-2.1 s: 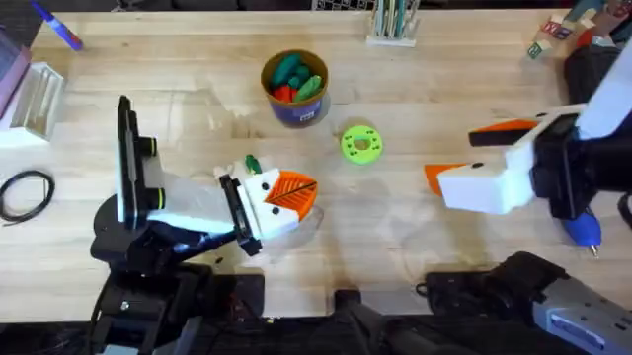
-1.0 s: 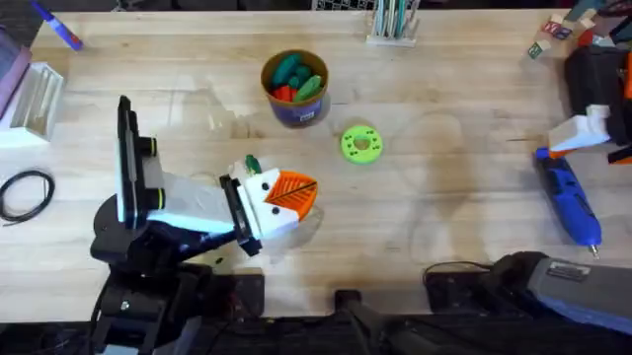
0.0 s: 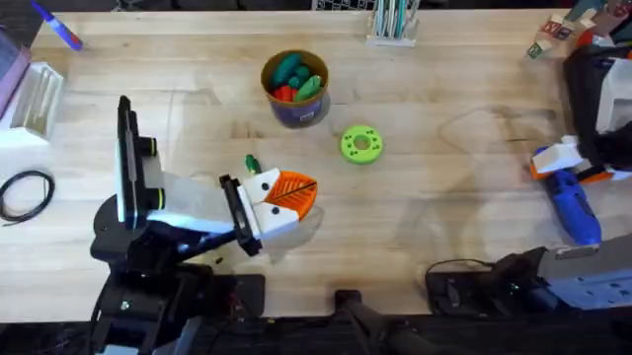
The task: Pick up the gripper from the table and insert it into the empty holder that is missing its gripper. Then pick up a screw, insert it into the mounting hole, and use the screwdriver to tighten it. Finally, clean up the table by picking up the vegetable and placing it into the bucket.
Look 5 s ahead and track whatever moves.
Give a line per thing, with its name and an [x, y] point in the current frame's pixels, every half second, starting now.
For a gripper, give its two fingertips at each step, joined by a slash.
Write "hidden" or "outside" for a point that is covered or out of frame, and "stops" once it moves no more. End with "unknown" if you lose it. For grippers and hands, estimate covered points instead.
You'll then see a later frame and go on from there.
blue electric screwdriver: [569, 198] [569, 198] [556, 190] [526, 118] [496, 47] [333, 61] [263, 76] [261, 82] [263, 86] stops
right gripper: [532, 175]/[582, 181] [534, 178]/[580, 181] [534, 167]/[571, 173] [523, 87]/[554, 97] [512, 6]/[538, 20] [318, 35]/[336, 23] [235, 67]/[251, 44] [233, 81]/[249, 57] [235, 87]/[251, 62] stops

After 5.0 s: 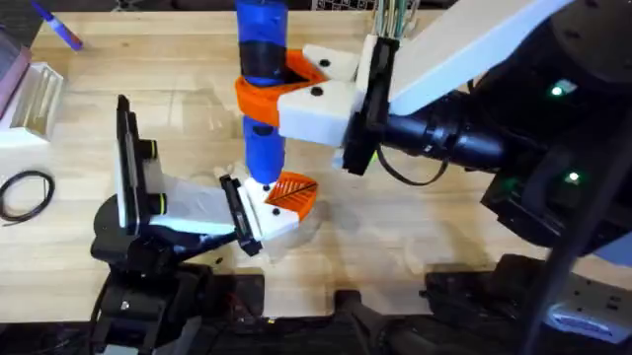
blue electric screwdriver: [264, 87] [301, 51] [415, 57] hidden [413, 99] stops
green toy vegetable: hidden [258, 178] [258, 178] [258, 178] [258, 178] [258, 178] [258, 178] [258, 178] [258, 178] [255, 176] [256, 127]
left gripper: [317, 181]/[318, 185] [316, 181]/[317, 185] [316, 180]/[317, 184] [316, 180]/[317, 184] [307, 162]/[328, 206] [282, 144]/[319, 183] [208, 146]/[255, 161] [200, 168]/[258, 161] [214, 184]/[275, 164] [231, 179]/[271, 166] [249, 124]/[265, 121]
right gripper: [236, 87]/[252, 62] [278, 16]/[299, 0] [396, 61]/[419, 49] [403, 107]/[407, 85] [406, 136]/[409, 84] [397, 132]/[418, 74] [389, 98]/[430, 55] [382, 88]/[427, 50] stops

